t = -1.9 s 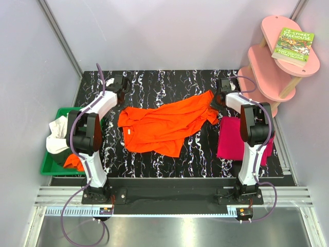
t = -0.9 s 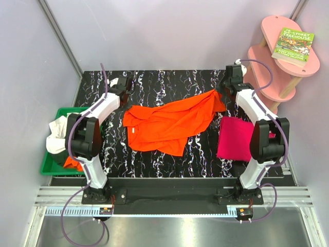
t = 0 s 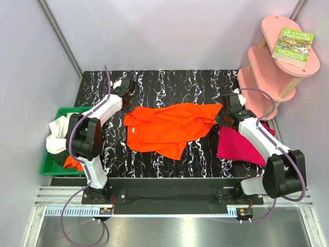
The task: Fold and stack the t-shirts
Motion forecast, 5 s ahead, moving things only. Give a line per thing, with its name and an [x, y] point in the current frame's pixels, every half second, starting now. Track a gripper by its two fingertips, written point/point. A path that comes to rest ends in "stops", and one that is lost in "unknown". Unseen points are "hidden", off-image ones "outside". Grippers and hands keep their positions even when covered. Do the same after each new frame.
orange t-shirt: [169, 127] [170, 127] [170, 127] [170, 127] [170, 127] [170, 127] [170, 127] [173, 126] [173, 122] [171, 120] [169, 119]
robot's left gripper: [130, 111]/[130, 111] [130, 111]/[130, 111] [131, 112]/[131, 112] [134, 113]/[134, 113] [137, 116]/[137, 116] [138, 119]/[138, 119] [138, 118]/[138, 118] [137, 116]/[137, 116] [125, 103]/[125, 103] [98, 95]/[98, 95] [75, 95]/[75, 95]
robot's right gripper: [218, 120]/[218, 120] [219, 100]/[224, 103] [213, 114]/[218, 116] [214, 118]/[219, 121] [217, 124]/[223, 127] [215, 126]/[221, 129] [217, 126]/[217, 126] [218, 114]/[218, 114] [230, 85]/[230, 85] [253, 82]/[253, 82] [263, 79]/[263, 79]

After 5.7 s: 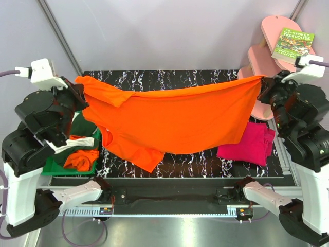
orange t-shirt: [167, 118] [169, 103] [165, 88] [169, 109] [184, 129] [162, 115] [151, 103] [161, 97] [162, 99] [164, 104] [169, 112]
robot's left gripper: [82, 83]/[82, 83] [112, 65]/[112, 65] [101, 55]/[101, 55] [98, 91]/[98, 91] [125, 96]/[125, 96] [82, 72]/[82, 72] [102, 64]/[102, 64] [113, 58]/[113, 58] [115, 65]/[115, 65] [119, 79]/[119, 79] [118, 91]/[118, 91]
robot's right gripper: [263, 77]/[263, 77] [229, 57]/[229, 57] [242, 47]/[242, 47] [243, 82]/[243, 82] [270, 76]/[270, 76] [239, 67]/[239, 67] [224, 52]/[224, 52] [218, 60]/[218, 60] [215, 64]/[215, 64] [216, 76]/[216, 76] [216, 91]/[216, 91]

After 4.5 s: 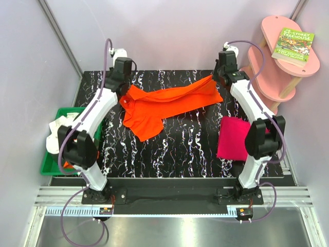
orange t-shirt: [164, 105] [170, 113] [173, 120] [174, 124] [172, 126] [172, 126] [171, 125] [167, 122] [165, 121] stops
robot's left gripper: [122, 79]/[122, 79] [120, 100]/[120, 100] [121, 126]/[121, 126] [131, 130]/[131, 130] [135, 138]/[135, 138] [134, 140]/[134, 140] [122, 131]/[122, 131] [105, 123]/[105, 123] [103, 118]/[103, 118] [107, 120]/[107, 120] [98, 119]/[116, 117]
robot's right gripper: [216, 76]/[216, 76] [217, 97]/[217, 97] [222, 120]/[222, 120] [218, 124]/[218, 124] [213, 130]/[213, 130] [212, 133]/[212, 133] [212, 132]/[212, 132] [209, 132]/[209, 132] [205, 130]/[205, 130] stops

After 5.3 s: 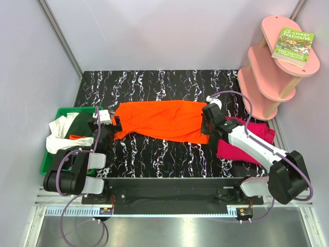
robot's left gripper: [98, 119]/[116, 117] [98, 119]/[116, 117] [98, 119]/[116, 117] [95, 111]/[113, 109] [94, 117]/[107, 118] [105, 126]/[112, 127] [102, 124]/[109, 124] [101, 123]/[110, 123] stops
robot's right gripper: [204, 129]/[204, 129] [203, 127]/[203, 127] [205, 124]/[205, 124] [204, 121]/[204, 121] [204, 120]/[204, 120] [204, 119]/[204, 119] [204, 119]/[204, 119] [204, 120]/[204, 120] [205, 122]/[205, 122] [205, 123]/[205, 123] [205, 124]/[205, 124]

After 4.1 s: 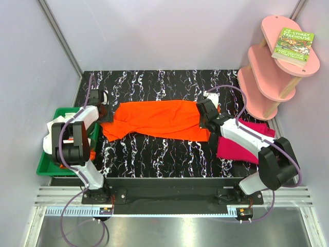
orange t-shirt: [162, 119] [162, 120] [162, 120] [162, 120] [161, 120] [158, 119] [151, 115] [162, 128] [203, 152] [201, 153] [199, 153]
robot's left gripper: [100, 122]/[109, 121] [100, 122]/[108, 122] [100, 123]/[108, 123] [101, 129]/[101, 129] [93, 120]/[93, 120] [94, 111]/[94, 111] [84, 98]/[84, 98] [68, 102]/[68, 102] [58, 103]/[58, 103] [99, 116]/[105, 116] [131, 122]/[139, 126]
robot's right gripper: [205, 122]/[205, 122] [205, 123]/[205, 123] [205, 125]/[205, 125] [205, 125]/[205, 125] [205, 125]/[205, 125] [208, 121]/[208, 121] [225, 106]/[225, 106] [250, 95]/[250, 95] [248, 91]/[248, 91] [235, 98]/[235, 98] [228, 105]/[228, 105]

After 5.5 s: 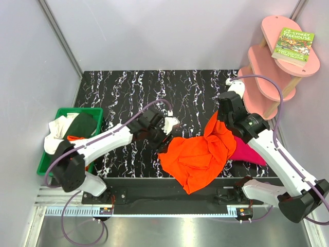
orange t-shirt: [199, 154] [199, 154] [199, 155] [199, 155] [199, 155] [199, 155] [199, 155] [195, 149] [175, 137] [160, 128] [160, 123]
robot's left gripper: [162, 144]/[167, 151] [179, 147]/[184, 156] [179, 154]/[185, 161] [179, 157]/[185, 163] [178, 162]/[184, 168] [180, 159]/[185, 165] [181, 159]/[182, 161] [178, 147]/[178, 147] [121, 108]/[121, 108] [81, 103]/[81, 103] [73, 89]/[73, 89]
robot's right gripper: [223, 110]/[223, 110] [222, 111]/[222, 111] [222, 115]/[222, 115] [224, 116]/[224, 116] [225, 117]/[225, 117] [225, 117]/[225, 117] [224, 119]/[224, 119] [224, 118]/[224, 118] [232, 107]/[232, 107] [236, 95]/[236, 95] [229, 93]/[229, 93]

